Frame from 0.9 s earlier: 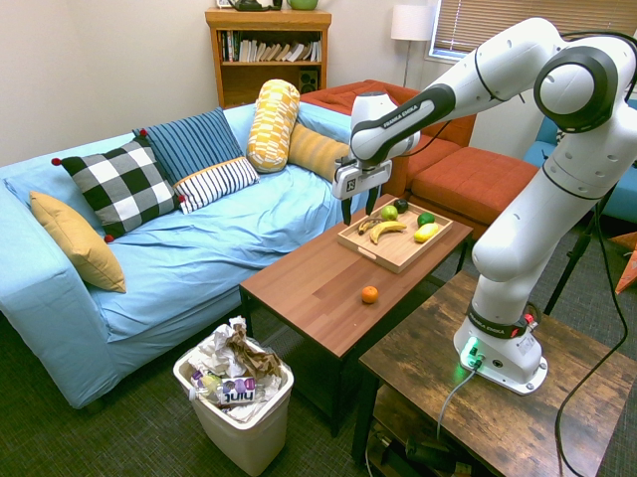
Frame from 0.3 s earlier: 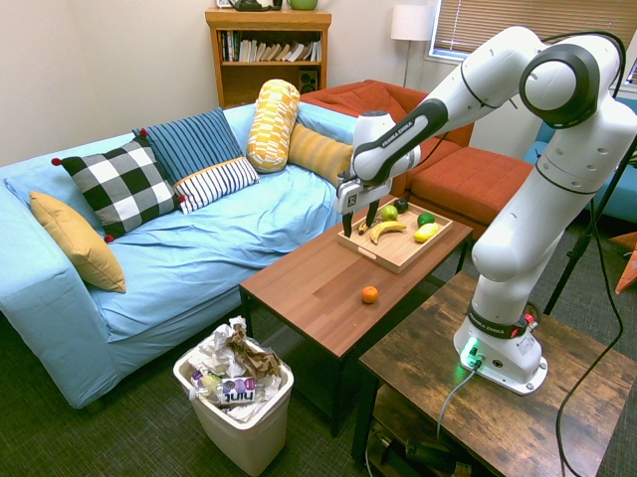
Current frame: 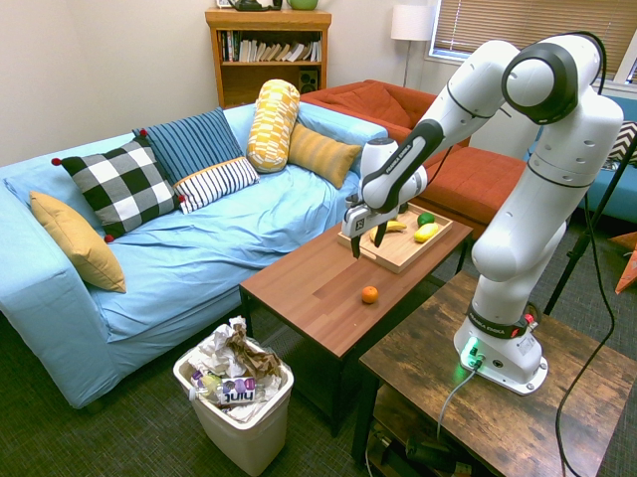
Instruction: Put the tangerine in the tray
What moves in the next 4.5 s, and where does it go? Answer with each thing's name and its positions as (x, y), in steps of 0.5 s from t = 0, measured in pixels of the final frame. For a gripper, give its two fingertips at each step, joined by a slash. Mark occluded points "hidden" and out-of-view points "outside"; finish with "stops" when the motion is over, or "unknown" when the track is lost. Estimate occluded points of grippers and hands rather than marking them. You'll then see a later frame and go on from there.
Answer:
orange tangerine: (369, 295) (369, 295) (369, 295) (369, 295) (369, 295) (372, 259) (391, 228) (397, 229) (393, 242) (393, 244)
robot gripper: (356, 258)/(377, 246) (359, 283)/(380, 271) (361, 298)/(383, 287) (359, 302)/(381, 291) (363, 301)/(377, 293) (365, 265)/(378, 257) (384, 232)/(398, 227) (390, 232)/(404, 229) (387, 245)/(400, 242) (385, 247)/(401, 243)

